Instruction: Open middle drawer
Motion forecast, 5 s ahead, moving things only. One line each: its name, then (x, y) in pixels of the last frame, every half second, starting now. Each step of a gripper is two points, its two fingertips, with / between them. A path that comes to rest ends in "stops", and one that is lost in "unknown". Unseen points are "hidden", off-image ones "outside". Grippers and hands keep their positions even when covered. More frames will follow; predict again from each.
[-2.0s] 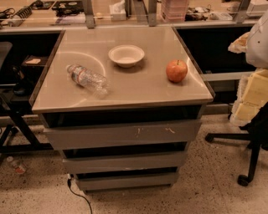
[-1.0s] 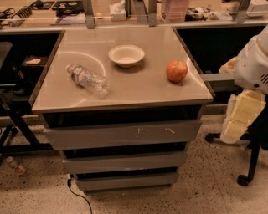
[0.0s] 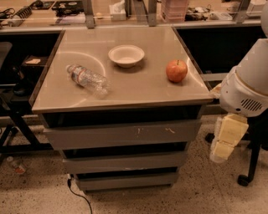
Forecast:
robot gripper: (216, 159)/(209, 93) (195, 187)/(194, 125) (182, 199)/(185, 141) (173, 203)/(178, 150) (160, 198)/(170, 153) (158, 198)/(169, 154) (154, 196)/(165, 155) (152, 193)/(164, 155) (151, 187)/(163, 153) (148, 182)/(160, 151) (146, 181)/(158, 151)

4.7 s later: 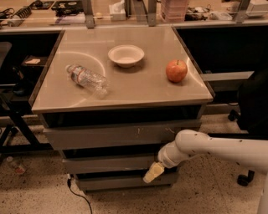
gray middle drawer: (125, 157) (125, 157) (125, 158) (125, 161) (126, 168) (126, 171) (126, 172) stops
robot gripper: (146, 180)/(158, 150) (146, 181)/(157, 151) (146, 185)/(157, 154) (148, 192)/(158, 160) (154, 205)/(163, 172) (158, 211)/(167, 176) (157, 211)/(166, 176) (154, 210)/(164, 175) (152, 210)/(161, 176) (153, 212)/(161, 178) (154, 212)/(162, 181)

